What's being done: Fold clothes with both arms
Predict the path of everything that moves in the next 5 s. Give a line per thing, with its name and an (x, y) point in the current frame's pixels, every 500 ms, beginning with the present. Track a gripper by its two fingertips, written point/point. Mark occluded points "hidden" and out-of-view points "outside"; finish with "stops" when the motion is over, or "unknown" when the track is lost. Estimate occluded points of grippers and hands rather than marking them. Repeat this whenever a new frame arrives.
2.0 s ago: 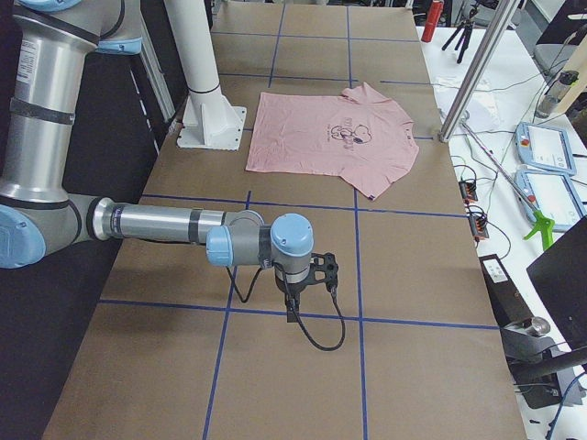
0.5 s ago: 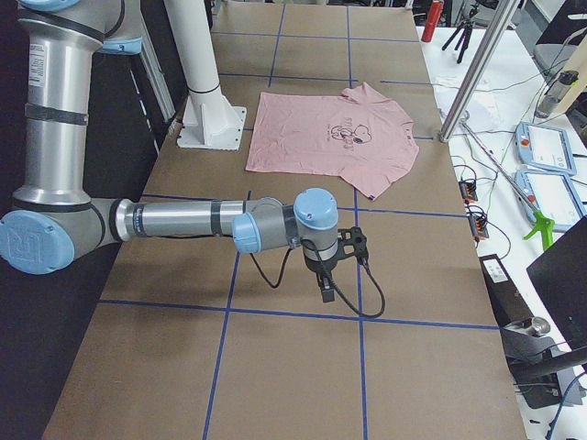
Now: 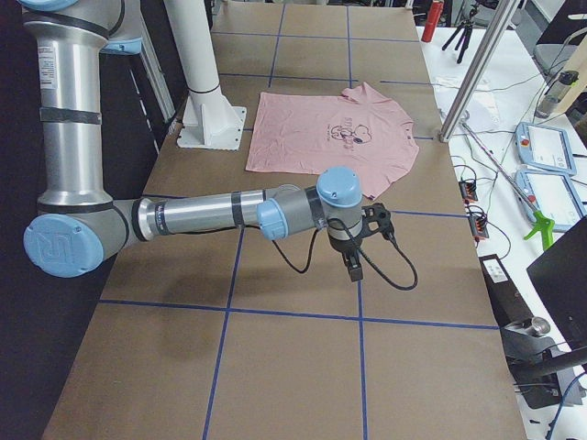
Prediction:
robot's left gripper: outside outside outside outside outside outside outside outside outside outside outside/(358, 1)
robot's right gripper: (345, 246)/(355, 275) (374, 199)/(381, 226) (380, 176)/(383, 197) (377, 179)/(377, 193) (374, 185)/(375, 196) (375, 191)/(375, 201) (374, 194)/(374, 202) (376, 192)/(376, 192) (379, 163)/(379, 163) (376, 149)/(376, 149) (379, 135)/(378, 146)

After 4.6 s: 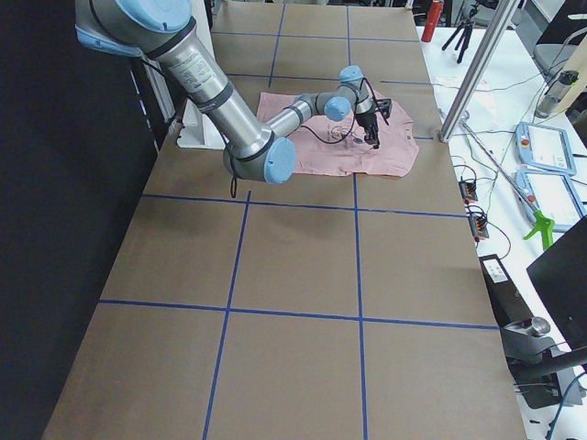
robot's left gripper: outside (367, 2)/(357, 8) (366, 26)/(361, 33) (372, 58)/(370, 65) (369, 78)/(369, 84) (368, 83)/(368, 87) (367, 85)/(367, 88) (368, 86)/(368, 86) (370, 88)/(370, 89) (372, 104)/(372, 104) (366, 99)/(365, 105)
robot's right gripper: (377, 147)/(377, 148) (383, 132)/(382, 145) (402, 139)/(408, 158) (403, 163)/(413, 186) (402, 166)/(412, 189) (402, 166)/(412, 189) (402, 166)/(412, 190) (402, 167)/(412, 190) (402, 168)/(411, 191) (401, 167)/(411, 191) (389, 162)/(399, 185)

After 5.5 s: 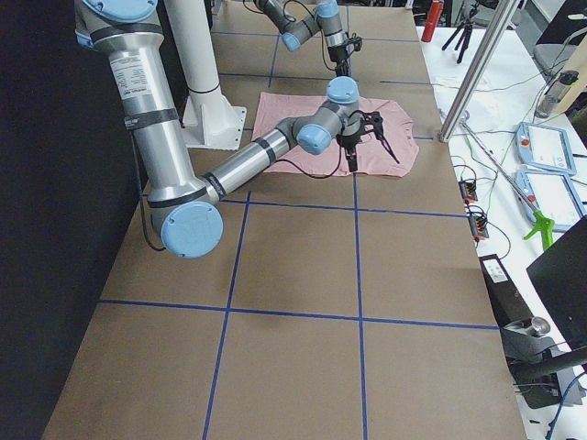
robot's left gripper: (349, 85)/(346, 92) (315, 84)/(311, 90) (280, 84)/(277, 91) (264, 91)/(263, 97) (263, 94)/(262, 98) stops
robot's right gripper: (350, 149)/(354, 171) (290, 144)/(288, 164) (263, 149)/(258, 167) (258, 151)/(253, 169) (257, 151)/(252, 169) (257, 151)/(252, 169) (257, 151)/(252, 170) (257, 152)/(251, 169) (255, 156)/(251, 168) (253, 162)/(249, 171) (252, 165)/(249, 173)

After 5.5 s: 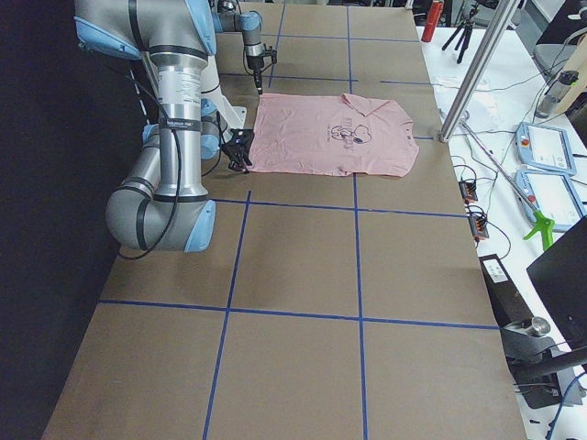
pink printed T-shirt: (332, 136) (332, 136) (332, 135) (324, 130) (306, 122) (314, 125) (322, 129) (327, 130) stops
robot's left gripper: (262, 96)/(262, 96) (262, 96)/(262, 96) (262, 96)/(262, 96) (255, 80)/(255, 81) (245, 40)/(245, 40) (274, 47)/(274, 47) (310, 52)/(310, 52) (338, 62)/(338, 62) (351, 79)/(351, 79) (349, 85)/(349, 86) (349, 85)/(349, 86)
robot's right gripper: (251, 166)/(248, 173) (249, 168)/(247, 173) (248, 167)/(248, 167) (248, 147)/(248, 147) (240, 113)/(240, 113) (273, 113)/(273, 113) (331, 123)/(331, 123) (357, 132)/(357, 132) (367, 147)/(367, 147) (366, 158)/(366, 158) (364, 161)/(364, 161)

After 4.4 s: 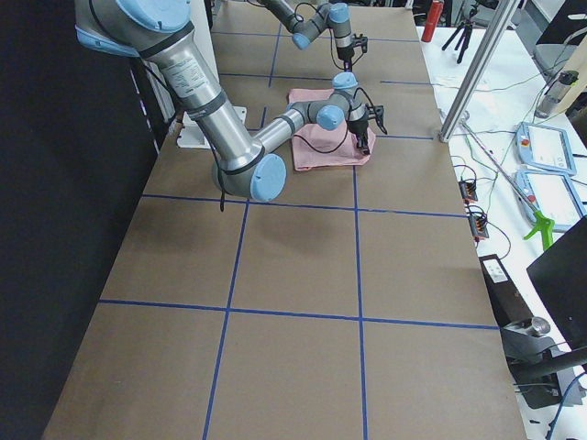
pink printed T-shirt: (331, 129) (331, 129) (331, 129) (331, 129) (331, 129) (331, 129) (331, 129) (331, 129) (336, 124) (350, 113) (364, 101)
robot's left gripper: (350, 84)/(350, 84) (349, 86)/(349, 86) (349, 83)/(349, 85) (340, 72)/(337, 81) (309, 79)/(307, 87) (295, 90)/(295, 95) (293, 93)/(293, 96) (293, 95)/(293, 95) (305, 88)/(305, 88) (349, 75)/(349, 75) (391, 69)/(391, 69)
robot's right gripper: (366, 156)/(366, 156) (365, 161)/(365, 161) (364, 160)/(363, 161) (361, 146)/(363, 159) stops

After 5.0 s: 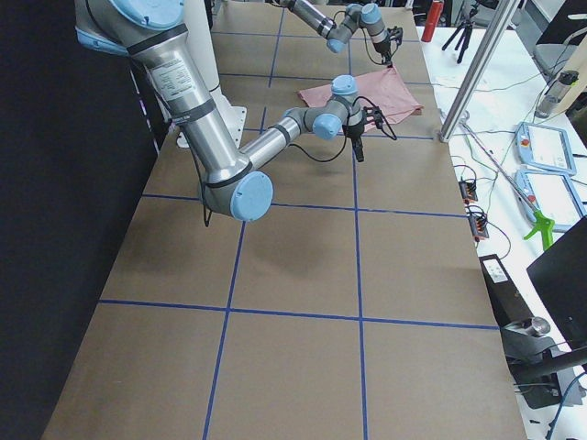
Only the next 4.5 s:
pink printed T-shirt: (365, 100) (367, 102) (368, 103) (368, 103) (368, 103) (368, 103) (368, 103) (361, 109) (352, 118) (342, 127)
robot's left gripper: (393, 68)/(393, 68) (396, 61)/(395, 67) (394, 54)/(391, 65) stops
robot's right gripper: (357, 144)/(361, 161) (361, 134)/(362, 150) (365, 116)/(363, 127) (361, 120)/(360, 129) (356, 123)/(355, 130) (352, 125)/(352, 130) (352, 128)/(351, 129) (351, 127)/(351, 127) (341, 130)/(340, 130) (307, 147)/(307, 148)

